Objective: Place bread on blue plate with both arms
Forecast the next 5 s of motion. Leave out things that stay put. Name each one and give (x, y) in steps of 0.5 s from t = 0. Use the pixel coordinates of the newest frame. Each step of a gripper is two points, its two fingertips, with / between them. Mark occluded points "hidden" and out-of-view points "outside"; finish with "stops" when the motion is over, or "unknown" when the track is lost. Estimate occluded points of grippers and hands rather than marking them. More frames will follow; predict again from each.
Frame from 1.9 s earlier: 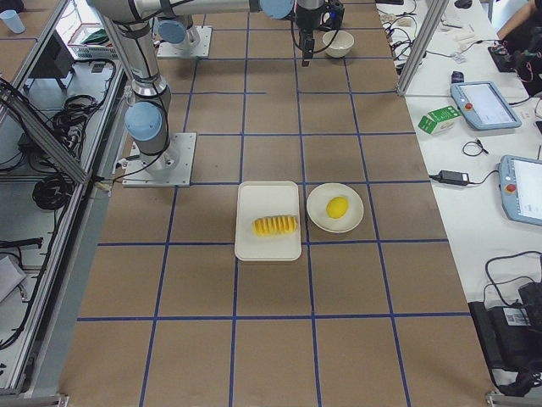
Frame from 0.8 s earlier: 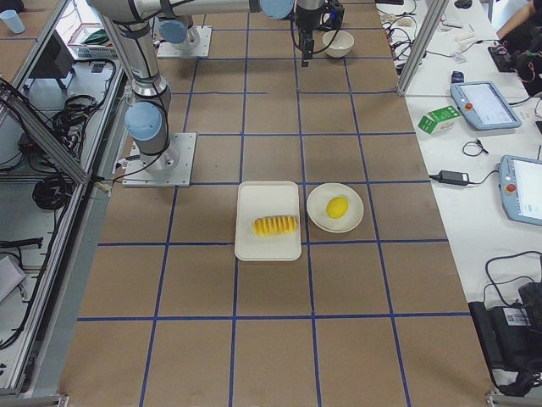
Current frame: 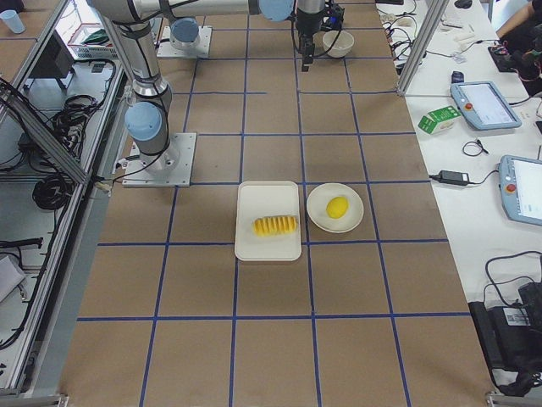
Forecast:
left gripper: (306, 72)/(305, 67) (295, 101)/(295, 95) (285, 141)/(286, 133) (277, 201)/(277, 191) (275, 229)/(275, 219) (278, 237)/(277, 225) (282, 242)/(281, 227) (282, 239)/(282, 227) (283, 236)/(282, 227) (283, 234)/(283, 225) (284, 229)/(283, 221)

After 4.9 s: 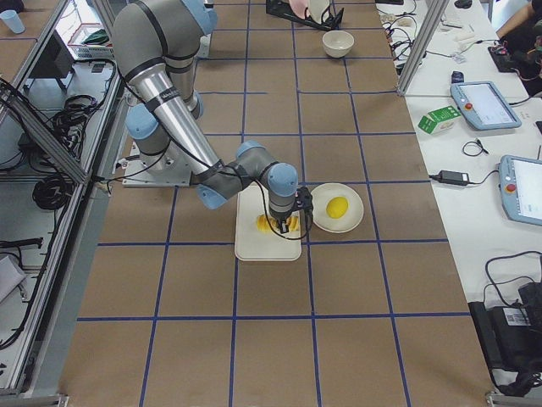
yellow ridged bread: (278, 223) (279, 214) (280, 209) (281, 205) (282, 201) (284, 197) (289, 180) (294, 163) (298, 137) (301, 105) (301, 90)
blue plate: hidden hidden hidden hidden hidden (310, 63) (304, 72) (298, 81) (294, 87) stops
left gripper: (284, 232)/(283, 224) (285, 222)/(284, 214) (287, 216)/(286, 209) (288, 213)/(287, 205) (289, 209)/(288, 201) (290, 205)/(289, 197) (294, 186)/(294, 179) (299, 168)/(298, 161) (302, 142)/(302, 136) (304, 109)/(303, 103) (304, 94)/(303, 88)
right gripper: outside outside outside outside outside (308, 52)/(307, 48) (303, 61)/(303, 58) (299, 71)/(298, 67) outside outside outside

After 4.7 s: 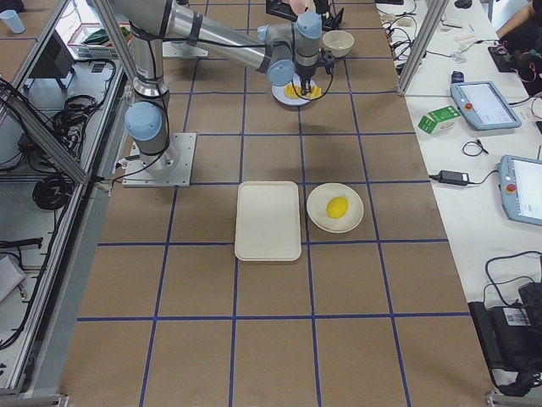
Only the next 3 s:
left gripper: (305, 95)/(304, 89) (304, 94)/(303, 88) (302, 92)/(301, 86) (304, 88)/(303, 82) (308, 80)/(307, 73) (312, 72)/(311, 65) (300, 65)/(299, 59)

